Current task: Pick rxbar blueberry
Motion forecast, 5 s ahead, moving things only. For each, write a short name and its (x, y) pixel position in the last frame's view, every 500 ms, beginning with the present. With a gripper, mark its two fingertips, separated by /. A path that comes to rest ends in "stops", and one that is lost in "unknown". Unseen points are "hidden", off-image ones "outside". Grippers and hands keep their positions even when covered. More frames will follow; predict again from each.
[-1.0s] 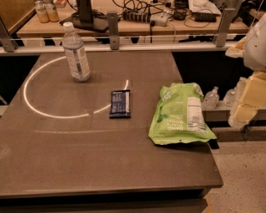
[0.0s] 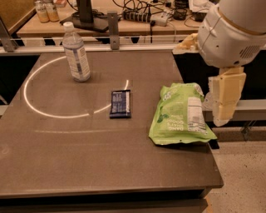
dark blue RXBAR blueberry bar: (120, 104) (120, 104) (120, 104) (120, 104) (120, 104) (120, 104) (120, 104) (120, 103) (121, 102) (110, 85) (103, 67)
robot gripper: (173, 52)/(218, 125) (147, 56)/(206, 122) (125, 65)/(190, 114) (105, 75)/(173, 103) (84, 85)/(155, 92) (88, 96)/(153, 98) (96, 104)/(147, 104) (105, 110)/(140, 110) (112, 109)/(132, 110) (98, 92)/(121, 96) (89, 72)/(113, 78)

